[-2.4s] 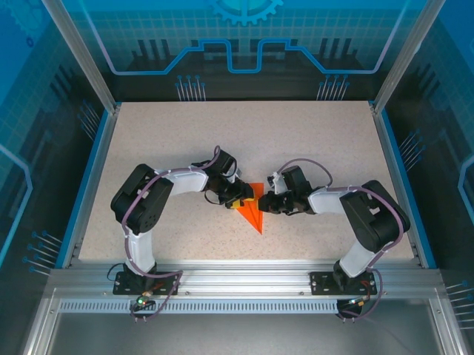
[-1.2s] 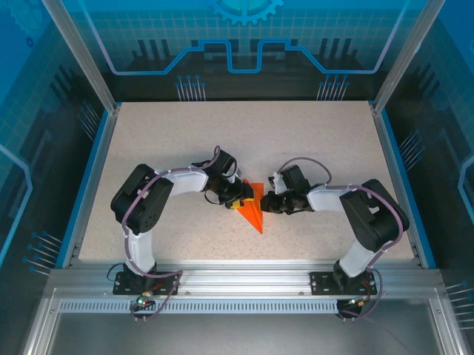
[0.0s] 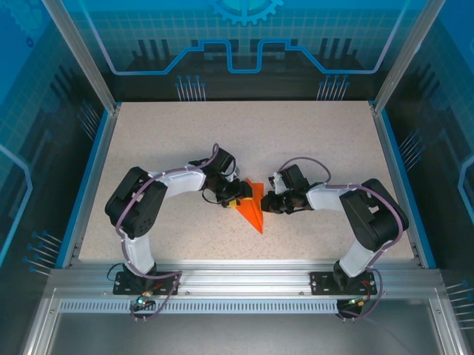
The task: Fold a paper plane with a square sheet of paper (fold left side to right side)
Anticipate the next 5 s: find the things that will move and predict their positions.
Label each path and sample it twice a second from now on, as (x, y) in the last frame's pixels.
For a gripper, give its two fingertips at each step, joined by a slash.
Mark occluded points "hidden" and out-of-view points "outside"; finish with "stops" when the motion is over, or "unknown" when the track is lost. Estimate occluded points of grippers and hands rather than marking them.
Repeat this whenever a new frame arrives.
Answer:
robot's left gripper: (239, 204)/(251, 199) (253, 200)/(254, 199) (254, 203)/(254, 203) (253, 204)/(253, 204) stops
robot's right gripper: (261, 208)/(262, 208) (261, 208)/(262, 208) (261, 208)/(262, 208) (260, 207)/(263, 208) (256, 208)/(259, 208) (252, 222)/(254, 222) (253, 225)/(256, 225) (252, 229)/(255, 230) (253, 233)/(256, 234) (257, 239)/(259, 239) (259, 224)/(259, 224)

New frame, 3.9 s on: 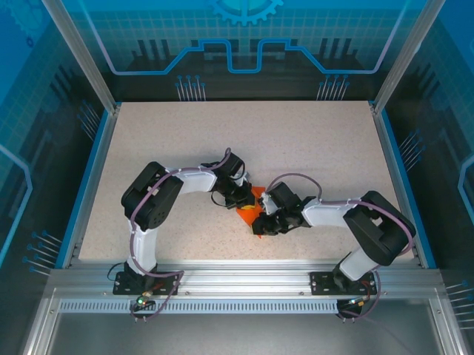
robot's left gripper: (253, 207)/(253, 207) (253, 207)/(253, 207) (253, 207)/(253, 207) (253, 207)/(253, 207) (251, 206)/(251, 206) (254, 206)/(254, 206) (254, 208)/(254, 208) (253, 206)/(253, 206) (248, 196)/(248, 196) (240, 185)/(240, 185) (232, 179)/(233, 179)
robot's right gripper: (253, 233)/(256, 233) (256, 238)/(258, 238) (259, 230)/(260, 231) (255, 221)/(256, 221) stops

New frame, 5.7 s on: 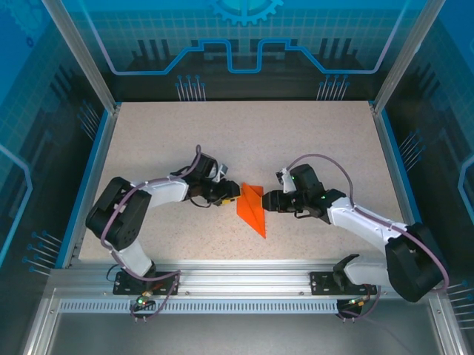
orange folded paper: (252, 206) (252, 206) (252, 205) (252, 200) (250, 182) (254, 181) (256, 181) (261, 180) (260, 180) (254, 189) (255, 196)
robot's left gripper: (233, 199)/(240, 195) (243, 201)/(250, 197) (252, 197)/(258, 194) (252, 184)/(253, 184) (250, 166)/(250, 166) (252, 168)/(252, 168) (251, 170)/(255, 167) (226, 166)/(238, 161) (191, 168)/(208, 164) (170, 171)/(190, 165) (171, 174)/(193, 166)
robot's right gripper: (262, 203)/(270, 203) (266, 208)/(275, 208) (272, 209)/(281, 211) (264, 209)/(278, 215) (254, 205)/(263, 213) (254, 190)/(258, 195) (260, 189)/(261, 191) (265, 193)/(266, 193) (262, 187)/(263, 186) (267, 196)/(268, 195) (259, 218)/(263, 204)

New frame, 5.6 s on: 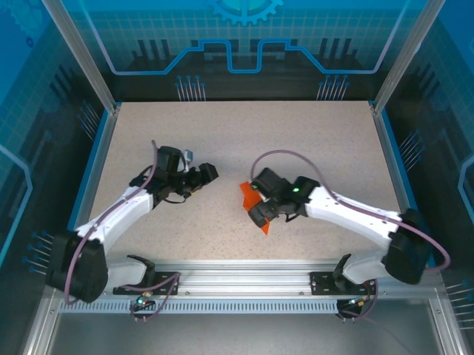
robot's left gripper: (202, 186)/(217, 175) (237, 194)/(251, 187) (247, 191)/(248, 190) (246, 193)/(246, 193) (247, 194)/(247, 194) (247, 195)/(247, 195) (247, 197)/(247, 197) (246, 197)/(248, 197) (233, 188)/(247, 193) (243, 219)/(258, 231) (249, 215)/(264, 227)
robot's right gripper: (257, 215)/(279, 198) (266, 205)/(289, 201) (268, 202)/(289, 198) (267, 193)/(279, 193) (260, 193)/(266, 193) (262, 193)/(265, 192) (263, 197)/(266, 196) (266, 197)/(266, 197) (267, 196)/(267, 196) (263, 190)/(263, 190) (263, 193)/(263, 193)

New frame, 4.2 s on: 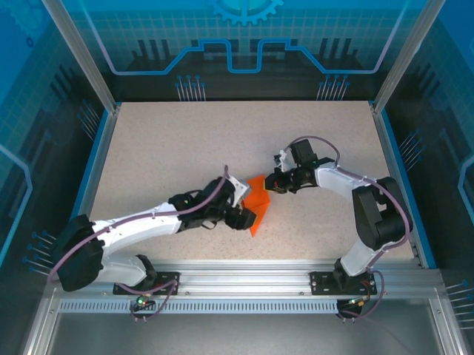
orange folded paper: (255, 202) (253, 205) (252, 205) (252, 205) (253, 205) (256, 205) (251, 203) (250, 203) (249, 203) (246, 204) (245, 205)
robot's left gripper: (238, 207)/(253, 216) (247, 216)/(263, 228) (247, 216)/(259, 226) (248, 219)/(253, 224) (249, 220)/(253, 223) (251, 222)/(255, 225) (249, 220)/(251, 221) (250, 218)/(252, 218) (248, 221)/(249, 221) stops
robot's right gripper: (264, 188)/(264, 188) (262, 192)/(262, 192) (262, 193)/(262, 193) (262, 193)/(262, 193) (262, 189)/(267, 191) (274, 187)/(281, 190) (282, 193)/(290, 196) (279, 199)/(287, 202) (265, 202)/(273, 204) (257, 206)/(264, 207) (252, 206)/(259, 208)

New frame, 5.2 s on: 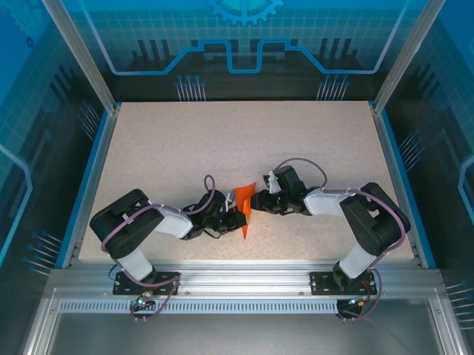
robot's left gripper: (247, 222)/(247, 222) (246, 222)/(248, 221) (242, 216)/(248, 213) (236, 211)/(242, 208) (241, 209)/(244, 207) (240, 211)/(240, 211) stops
robot's right gripper: (250, 205)/(256, 206) (246, 204)/(253, 205) (246, 204)/(252, 205) (246, 204)/(252, 205) (246, 204)/(253, 205) (246, 203)/(253, 205) (246, 202)/(253, 204) (242, 193)/(251, 196) stops

